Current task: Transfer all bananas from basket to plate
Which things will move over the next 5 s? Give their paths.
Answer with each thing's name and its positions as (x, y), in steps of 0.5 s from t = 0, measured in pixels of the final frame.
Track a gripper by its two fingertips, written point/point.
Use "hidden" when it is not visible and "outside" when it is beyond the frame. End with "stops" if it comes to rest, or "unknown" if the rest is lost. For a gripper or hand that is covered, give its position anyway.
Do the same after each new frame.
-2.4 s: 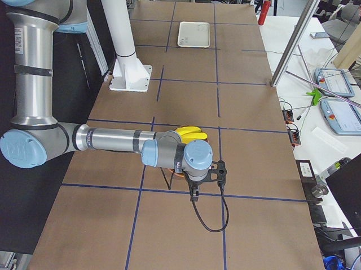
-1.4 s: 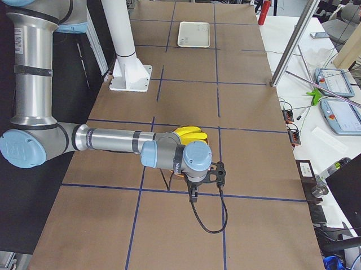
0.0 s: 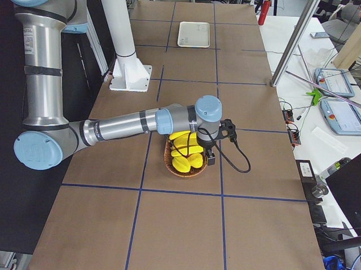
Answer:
yellow banana: (184, 132) (184, 132) (184, 132) (185, 131) (185, 131) (185, 131) (190, 115) (199, 89) (197, 75) (194, 63) (191, 51)
robot's left gripper: outside outside outside outside outside outside outside outside/(209, 2) (215, 16)/(217, 17) (216, 27)/(221, 25) (204, 39)/(209, 37)
robot's right gripper: (203, 138)/(209, 156) (197, 116)/(201, 131) (186, 118)/(191, 132) (181, 123)/(186, 135) (180, 126)/(184, 135) (181, 129)/(183, 134) (185, 121)/(187, 126) (194, 89)/(195, 94) (194, 62)/(193, 67) (185, 52)/(185, 57) (183, 48)/(183, 54)

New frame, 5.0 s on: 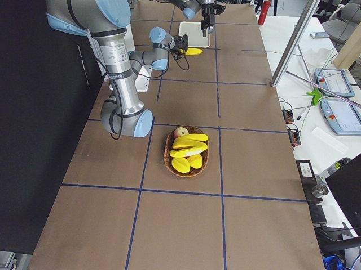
yellow banana: (191, 51) (191, 50) (192, 48) (197, 47) (200, 42) (202, 30) (198, 23) (197, 23) (198, 26) stops
robot's left gripper: (204, 39)/(209, 37) (195, 51)/(199, 49) (193, 54)/(195, 53) (199, 52)/(200, 51) (208, 45)/(210, 45) (208, 32)/(208, 33) (201, 24)/(201, 26) (200, 24)/(200, 26) (201, 24)/(201, 27) (203, 22)/(204, 27) (207, 21)/(209, 25)
robot's right gripper: (183, 48)/(183, 54) (184, 46)/(183, 51) (184, 46)/(184, 52) (183, 44)/(183, 55) (186, 41)/(185, 55) (189, 50)/(187, 63) (191, 58)/(190, 70) (192, 60)/(191, 72) (191, 64)/(191, 76) (187, 77)/(187, 88) (181, 93)/(183, 105)

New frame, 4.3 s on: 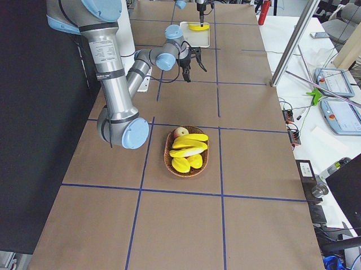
yellow banana: (190, 144) (190, 144) (190, 144) (190, 144) (190, 144) (190, 144) (192, 140) (196, 133) (198, 121) (198, 96) (197, 72)
robot's left gripper: (202, 22)/(202, 27) (206, 22)/(207, 26) (207, 22)/(209, 26) (207, 24)/(209, 27) (207, 24)/(209, 28) (207, 25)/(209, 28) (207, 25)/(209, 29) (207, 25)/(209, 28) (207, 25)/(209, 28) (207, 27)/(210, 30) (208, 29)/(213, 30)
robot's right gripper: (189, 69)/(189, 81) (183, 87)/(185, 98) (180, 107)/(183, 120) (182, 129)/(183, 143) (184, 137)/(184, 148) (184, 140)/(184, 147) (186, 139)/(186, 146) (188, 136)/(188, 142) (195, 117)/(195, 124) (206, 81)/(206, 88) (196, 58)/(196, 64)

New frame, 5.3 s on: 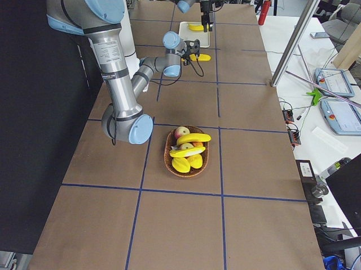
yellow banana: (197, 57) (194, 54) (194, 53) (194, 53) (197, 50) (201, 47) (205, 43) (202, 31) (200, 30) stops
robot's left gripper: (206, 34)/(211, 33) (205, 47)/(210, 46) (199, 54)/(204, 53) (196, 57)/(199, 57) (200, 55)/(202, 55) (205, 53)/(207, 53) (209, 42)/(211, 43) (205, 32)/(205, 34) (201, 28)/(201, 30) (201, 25)/(203, 30) (204, 27)/(206, 31)
robot's right gripper: (190, 53)/(190, 59) (188, 50)/(188, 56) (188, 50)/(188, 55) (188, 50)/(188, 56) (188, 45)/(188, 58) (189, 44)/(188, 58) (190, 48)/(189, 62) (200, 69)/(200, 83) (202, 93)/(204, 107) (202, 110)/(206, 125) (198, 130)/(201, 146)

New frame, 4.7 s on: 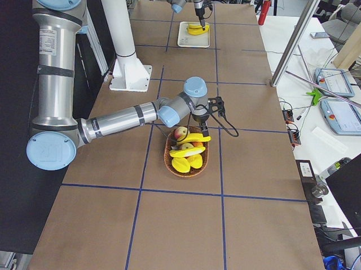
pale yellow banana: (187, 152) (187, 152) (187, 152) (187, 152) (188, 152) (192, 146) (198, 137) (203, 128) (213, 94) (212, 75) (205, 63)
robot's left gripper: (202, 26)/(204, 31) (204, 27)/(207, 32) (205, 28)/(208, 32) (206, 29)/(209, 33) (205, 29)/(208, 33) (205, 29)/(208, 33) (205, 29)/(208, 33) (205, 30)/(208, 33) (208, 31)/(211, 34) (209, 34)/(214, 34) (205, 39)/(209, 36)
robot's right gripper: (202, 120)/(205, 135) (196, 133)/(197, 149) (188, 132)/(185, 149) (181, 139)/(177, 155) (178, 144)/(174, 159) (178, 148)/(175, 159) (181, 148)/(179, 155) (189, 130)/(188, 138) (203, 98)/(204, 105) (199, 68)/(199, 74) (190, 55)/(189, 60)

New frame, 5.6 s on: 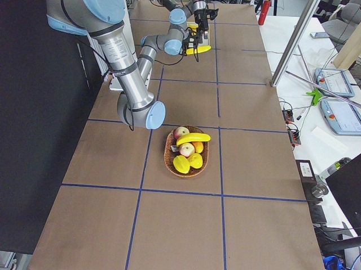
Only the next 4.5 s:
pale yellow banana: (198, 50) (197, 50) (197, 49) (198, 49) (199, 46) (202, 39) (200, 34) (197, 32) stops
robot's left gripper: (202, 44)/(206, 40) (199, 49)/(203, 45) (197, 52)/(201, 49) (200, 52)/(201, 51) (205, 51)/(207, 50) (209, 46)/(210, 46) (202, 34)/(203, 35) (199, 29)/(200, 32) stops
robot's right gripper: (187, 50)/(185, 55) (186, 49)/(185, 55) (186, 50)/(184, 55) (185, 48)/(183, 54) (187, 39)/(183, 52) (195, 39)/(192, 54) (198, 67)/(195, 81) (196, 81)/(194, 94) (192, 96)/(191, 109) (187, 116)/(188, 129)

